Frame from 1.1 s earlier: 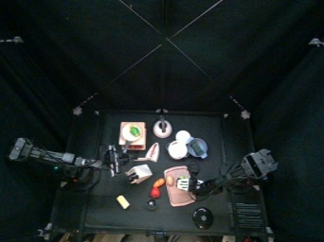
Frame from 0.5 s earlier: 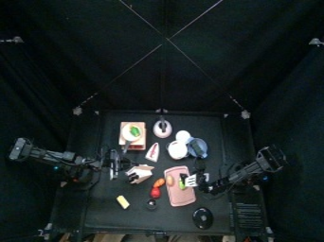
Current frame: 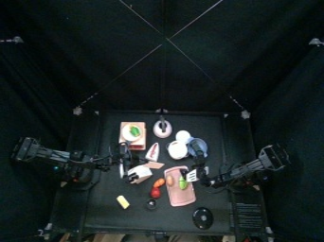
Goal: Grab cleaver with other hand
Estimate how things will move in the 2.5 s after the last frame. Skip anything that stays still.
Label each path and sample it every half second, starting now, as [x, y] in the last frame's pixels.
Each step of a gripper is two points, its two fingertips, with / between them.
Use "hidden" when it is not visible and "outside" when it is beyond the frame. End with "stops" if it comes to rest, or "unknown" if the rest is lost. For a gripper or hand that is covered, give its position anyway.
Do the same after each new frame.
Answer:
toy cleaver with black handle: [151, 164] [149, 158] [153, 159] [156, 157] [166, 167] [178, 167]
left gripper: [145, 163]/[146, 161] [143, 157]/[144, 155] [146, 158]/[146, 155] [148, 156]/[148, 154] [157, 166]/[157, 164] [170, 167]/[170, 165]
right gripper: [182, 175]/[181, 170] [184, 173]/[182, 168] [187, 172]/[184, 167] [190, 171]/[188, 167] [186, 174]/[184, 172] [187, 177]/[185, 174]

